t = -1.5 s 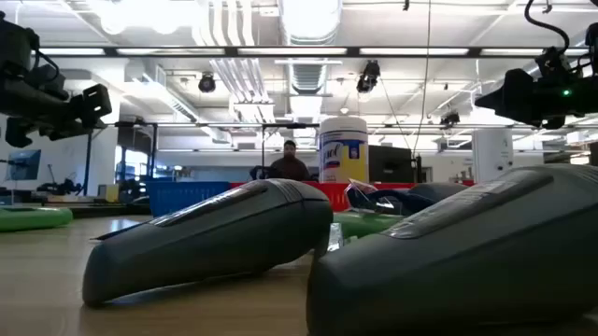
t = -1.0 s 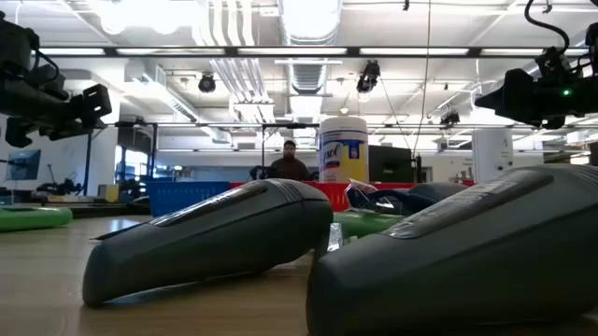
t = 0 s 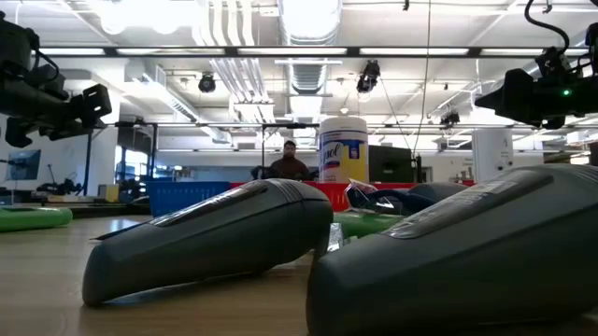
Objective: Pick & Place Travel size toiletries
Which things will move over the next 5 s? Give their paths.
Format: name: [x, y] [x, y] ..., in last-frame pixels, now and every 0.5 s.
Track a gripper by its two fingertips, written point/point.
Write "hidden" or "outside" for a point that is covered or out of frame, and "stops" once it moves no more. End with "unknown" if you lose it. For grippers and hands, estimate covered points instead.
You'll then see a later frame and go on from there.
robot's right gripper: [474, 104]/[493, 114] [474, 104]/[493, 115] [484, 78]/[486, 115] [453, 39]/[452, 81] [497, 90]/[516, 138] [538, 121]/[532, 166] outside/[558, 201] [553, 189]/[494, 195] [547, 230]/[485, 224] [529, 232]/[470, 226] [513, 231]/[478, 228]

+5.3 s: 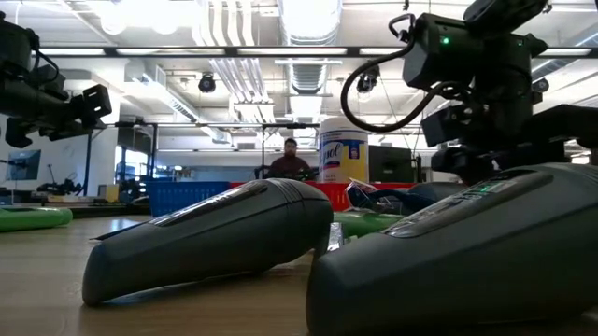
green plastic travel case: hidden hidden [422, 169] [417, 172] [409, 176] hidden hidden hidden hidden hidden hidden
robot's right gripper: [518, 231]/[493, 230] [500, 192]/[488, 197] [409, 153]/[427, 161] [399, 176]/[419, 183] [393, 181]/[414, 188] [402, 179]/[431, 186] [404, 119]/[427, 136] [526, 100]/[483, 122] outside/[574, 180] outside/[590, 226] outside

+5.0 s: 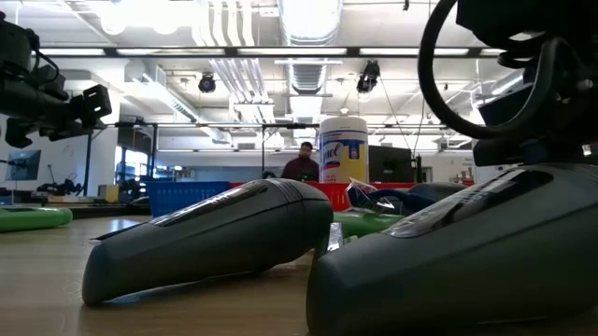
blue disposable razor: hidden hidden [499, 158] [453, 143] [413, 128] [406, 115] [399, 103] [385, 98] [381, 97] stops
robot's left gripper: [90, 134]/[103, 130] [90, 134]/[103, 130] [90, 134]/[103, 130] [108, 134]/[115, 122] [129, 105]/[132, 92] [194, 62]/[196, 50] [242, 68]/[237, 71] [293, 67]/[287, 75] [332, 80]/[328, 88] [351, 91]/[346, 100] [358, 95]/[354, 104]
robot's right gripper: outside outside [513, 167]/[511, 168] [434, 137]/[435, 139] [416, 134]/[419, 136] [409, 127]/[411, 130] [406, 104]/[407, 108] [386, 98]/[387, 102] [384, 98]/[386, 102] [384, 96]/[385, 101] [386, 92]/[387, 97]

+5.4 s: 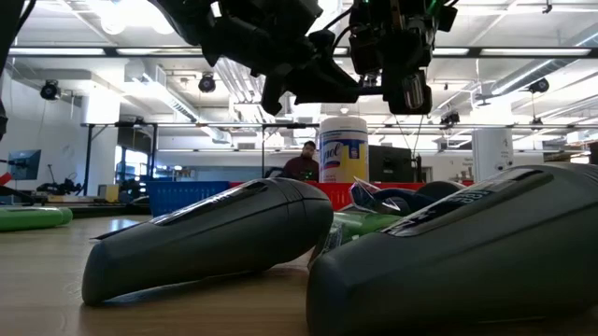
blue disposable razor: [381, 91] [382, 89] [364, 119] [351, 140] [314, 154] [253, 150] [220, 145] [216, 154] [209, 171] [202, 181] [200, 183]
robot's left gripper: [360, 92]/[356, 98] [359, 94]/[357, 97] [343, 120]/[342, 123] [323, 138]/[324, 140] [295, 147]/[297, 147] [230, 129]/[233, 127] [188, 148]/[192, 145] [199, 145]/[203, 141] [188, 166]/[193, 162] [189, 173]/[197, 167] [189, 177]/[198, 170]
robot's right gripper: [386, 90]/[387, 95] [386, 87]/[387, 92] [378, 77]/[384, 99] [389, 69]/[409, 87] [401, 73]/[424, 87] [402, 78]/[424, 89] [405, 88]/[429, 98] [408, 92]/[429, 101] stops

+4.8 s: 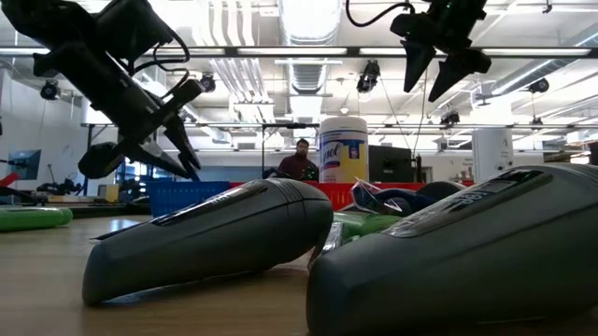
blue disposable razor: [199, 183] [202, 184] [220, 164] [221, 174] hidden hidden hidden hidden hidden hidden hidden
robot's left gripper: [189, 176]/[200, 167] [192, 173]/[196, 170] [215, 125]/[216, 126] [218, 157]/[216, 160] [216, 176]/[214, 180] [218, 165]/[212, 176] [215, 180]/[205, 189] [204, 186]/[194, 195] [208, 179]/[203, 183] [203, 141]/[187, 144] [147, 157]/[125, 156]
robot's right gripper: [407, 92]/[430, 101] [407, 93]/[432, 103] [415, 107]/[440, 114] [415, 108]/[441, 115] [415, 108]/[441, 115] [416, 108]/[441, 115] [415, 108]/[442, 116] [416, 108]/[441, 115] [414, 108]/[442, 116] [419, 106]/[442, 118] [470, 125]/[492, 141]

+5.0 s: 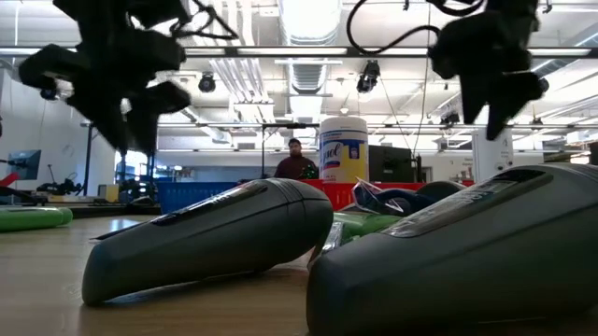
green plastic travel case: [30, 218] [30, 218] [30, 218] [30, 218] [29, 218] [26, 218] [30, 218] [33, 218] [61, 203] [150, 155] [213, 130]
robot's left gripper: [147, 157]/[125, 156] [55, 171]/[54, 172] [41, 176]/[53, 180] [17, 192]/[34, 197] [38, 207]/[56, 212] [31, 183]/[56, 193] [6, 203]/[31, 217] [16, 227]/[43, 237] [37, 225]/[45, 232] [176, 152]/[175, 152] [245, 116]/[244, 119]
robot's right gripper: [470, 125]/[492, 141] [487, 141]/[515, 156] [492, 149]/[517, 162] [486, 149]/[512, 161] [479, 148]/[505, 161] [477, 149]/[504, 161] [479, 153]/[507, 165] [478, 153]/[504, 164] [476, 152]/[504, 165] [398, 100]/[427, 136] [336, 89]/[365, 130]

